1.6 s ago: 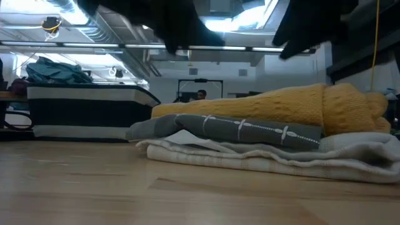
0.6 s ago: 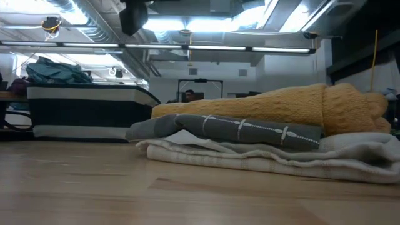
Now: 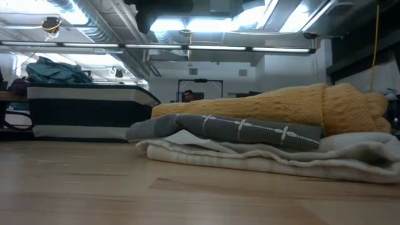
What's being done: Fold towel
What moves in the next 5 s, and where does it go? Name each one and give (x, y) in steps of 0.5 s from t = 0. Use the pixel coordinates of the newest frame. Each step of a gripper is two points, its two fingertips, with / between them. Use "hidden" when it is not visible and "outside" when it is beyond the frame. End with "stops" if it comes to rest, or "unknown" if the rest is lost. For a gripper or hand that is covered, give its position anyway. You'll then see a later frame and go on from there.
grey towel with white stitching: (226, 131) (226, 131) (226, 131) (226, 131) (226, 131) (226, 131) (226, 131) (224, 130) (218, 130) stops
cream towel: (281, 157) (281, 157) (281, 157) (281, 157) (281, 157) (281, 157) (281, 157) (279, 157) (270, 156) (266, 155) (266, 155)
robot's left gripper: (193, 9)/(193, 9) (194, 15)/(194, 15) (194, 14)/(194, 14) (195, 13)/(195, 13) (195, 14)/(195, 14) (197, 21)/(197, 21) (201, 83)/(201, 83) (197, 112)/(197, 111) (198, 117)/(211, 100) (196, 105)/(211, 84) (176, 99)/(187, 84)
robot's right gripper: outside (309, 6)/(316, 23) outside outside outside/(366, 1) (395, 32)/(387, 52) outside/(394, 75) (399, 68)/(392, 84) outside outside (399, 89)/(395, 102)

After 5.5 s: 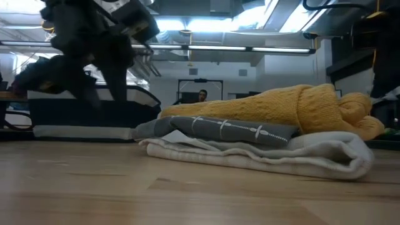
yellow knitted towel: (284, 112) (284, 112) (284, 112) (285, 112) (286, 112) (286, 112) (286, 112) (286, 112) (286, 112) (287, 112) (294, 112)
grey towel with white stitching: (215, 131) (215, 131) (215, 131) (215, 131) (214, 131) (214, 131) (214, 131) (214, 131) (215, 131) (217, 130) (228, 128)
robot's left gripper: (106, 116)/(124, 107) (130, 155)/(152, 142) (146, 157)/(167, 143) (148, 156)/(168, 142) (150, 155)/(170, 142) (151, 155)/(170, 142) (151, 154)/(163, 146) (118, 153)/(121, 152) (122, 151)/(125, 149) (126, 152)/(143, 144) (157, 158)/(171, 150)
robot's right gripper: (379, 88)/(377, 99) (363, 99)/(366, 107) (345, 119)/(349, 124) (335, 134)/(339, 139) (355, 144)/(362, 152) (326, 132)/(338, 144) (365, 142)/(377, 151) (371, 144)/(383, 152) (348, 142)/(360, 151) (363, 145)/(374, 154) (346, 151)/(358, 160)

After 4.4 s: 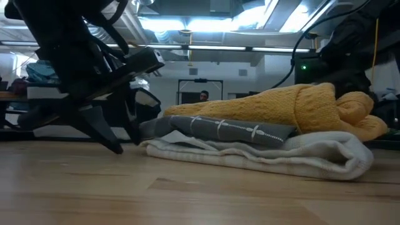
yellow knitted towel: (286, 112) (293, 112) (300, 112) (300, 103) (300, 78) (294, 42) (260, 23) (213, 17) (185, 29) (161, 46) (145, 57)
grey towel with white stitching: (215, 131) (226, 128) (236, 126) (247, 122) (261, 104) (259, 67) (229, 44) (188, 34) (160, 44) (135, 58) (120, 67)
cream towel: (266, 156) (272, 155) (279, 155) (286, 149) (290, 128) (277, 89) (240, 65) (194, 54) (166, 59) (141, 70) (128, 77)
robot's left gripper: (125, 152)/(140, 145) (148, 152)/(162, 144) (178, 167)/(188, 160) (213, 141)/(216, 138) (236, 110)/(236, 109) (240, 73)/(241, 73) (223, 44)/(223, 44) (183, 36)/(183, 36) (147, 39)/(147, 39) (122, 54)/(123, 54) (118, 60)/(118, 60)
robot's right gripper: (357, 143)/(369, 152) (353, 152)/(365, 161) (323, 149)/(335, 161) (279, 119)/(288, 136) (249, 90)/(255, 108) (229, 62)/(233, 80) (210, 27)/(212, 46) (172, 12)/(173, 29) (137, 8)/(137, 24) (123, 21)/(124, 35) (122, 32)/(123, 45)

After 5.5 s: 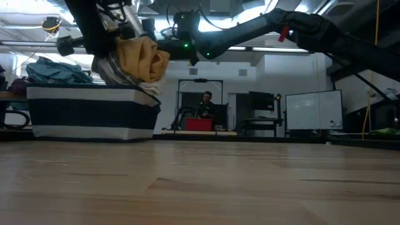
yellow knitted towel: (141, 59) (140, 64) (145, 67) (149, 65) (146, 65) (143, 65) (138, 74) hidden hidden hidden hidden
grey towel with white stitching: (119, 71) (116, 77) (120, 80) (126, 78) (121, 77) (117, 75) (111, 81) hidden hidden hidden hidden
cream towel: (129, 81) (131, 85) (139, 85) (141, 84) (137, 84) (132, 83) (125, 89) hidden hidden hidden hidden
navy and white striped basket: (93, 112) (95, 112) (97, 111) (100, 111) stops
robot's left gripper: (112, 63)/(113, 63) (108, 79)/(108, 79) (107, 91)/(107, 91) (119, 83)/(119, 83) (120, 70)/(121, 70) (116, 71)/(116, 71) (109, 82)/(110, 82) (105, 100)/(107, 100) (99, 99)/(106, 102) (105, 78)/(112, 80) (120, 81)/(127, 82)
robot's right gripper: (127, 41)/(129, 53) (120, 63)/(123, 75) (117, 75)/(122, 87) (118, 64)/(121, 76) (122, 51)/(123, 58) (127, 53)/(128, 60) (118, 69)/(121, 76) (121, 89)/(126, 95) (121, 89)/(130, 99) (128, 63)/(132, 77) (117, 45)/(117, 62)

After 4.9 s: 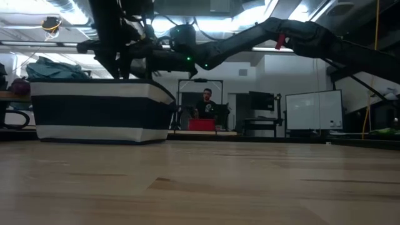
navy and white striped basket: (101, 111) (101, 111) (105, 111) (122, 112) (122, 112) (122, 112) (122, 112) (122, 112) (122, 112) (122, 112) (128, 112)
robot's left gripper: (121, 80)/(128, 81) (109, 81)/(115, 83) (104, 79)/(110, 81) (102, 78)/(109, 81) (103, 75)/(110, 77) (103, 53)/(111, 52) (103, 48)/(110, 47) (107, 47)/(114, 45) (109, 48)/(117, 46) (130, 73)/(134, 73) (156, 113)/(156, 113)
robot's right gripper: (118, 44)/(119, 61) (109, 45)/(109, 63) (129, 89)/(135, 102) (134, 59)/(135, 73) (123, 42)/(120, 58) (131, 43)/(128, 58) (132, 76)/(137, 82) (148, 98)/(155, 99) (145, 95)/(153, 97) (166, 84)/(172, 87) (190, 71)/(193, 75)

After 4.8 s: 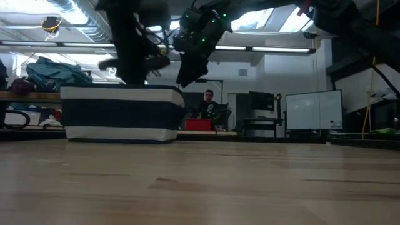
navy and white striped basket: (122, 112) (136, 112) (142, 111) (144, 110) (147, 109) (149, 109) stops
robot's left gripper: (141, 97)/(141, 97) (175, 124)/(175, 124) (199, 84)/(199, 84) (175, 95)/(175, 95) (183, 115)/(183, 115) (185, 131)/(185, 131) (186, 91)/(186, 91) (179, 103)/(179, 103) (182, 116)/(182, 116) (184, 108)/(184, 108) (169, 20)/(169, 20)
robot's right gripper: (177, 79)/(181, 84) (203, 49)/(205, 54) (223, 27)/(225, 32) (230, 23)/(232, 27) (229, 23)/(231, 27) (229, 22)/(231, 26) (229, 23)/(231, 26) (229, 23)/(231, 26) (230, 23)/(231, 27) (231, 22)/(233, 26) outside/(253, 4)

